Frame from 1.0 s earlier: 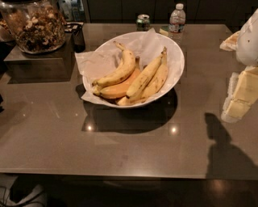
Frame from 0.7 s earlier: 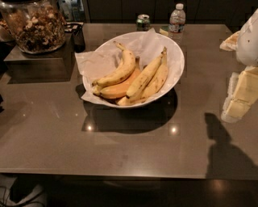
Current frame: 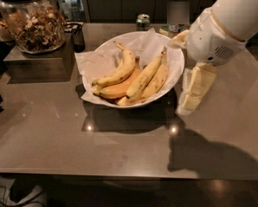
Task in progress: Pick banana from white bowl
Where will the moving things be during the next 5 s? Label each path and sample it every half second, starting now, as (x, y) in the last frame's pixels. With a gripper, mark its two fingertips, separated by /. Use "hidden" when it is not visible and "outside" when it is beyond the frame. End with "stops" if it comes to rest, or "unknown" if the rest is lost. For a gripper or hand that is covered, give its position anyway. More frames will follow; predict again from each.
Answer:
robot gripper: (182, 112)/(169, 45) (170, 110)/(154, 45) (161, 106)/(144, 47) (154, 99)/(139, 52) (152, 96)/(139, 56) (150, 95)/(137, 55) (150, 94)/(135, 51) (146, 97)/(136, 57) (144, 100)/(136, 65) (143, 100)/(136, 66) (143, 98)/(137, 68)

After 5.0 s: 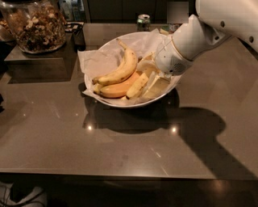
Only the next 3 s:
yellow spotted banana: (146, 78) (147, 78) (148, 74) (151, 72) (158, 66) (168, 60) (181, 51)
white paper-lined bowl: (135, 70) (137, 70) (138, 70) (139, 70) (142, 71) stops
robot gripper: (143, 98)/(137, 68) (144, 93)/(140, 70) (147, 84)/(144, 66) (151, 82)/(147, 63) (157, 77)/(152, 57) (166, 70)/(161, 49) (179, 61)/(174, 39)

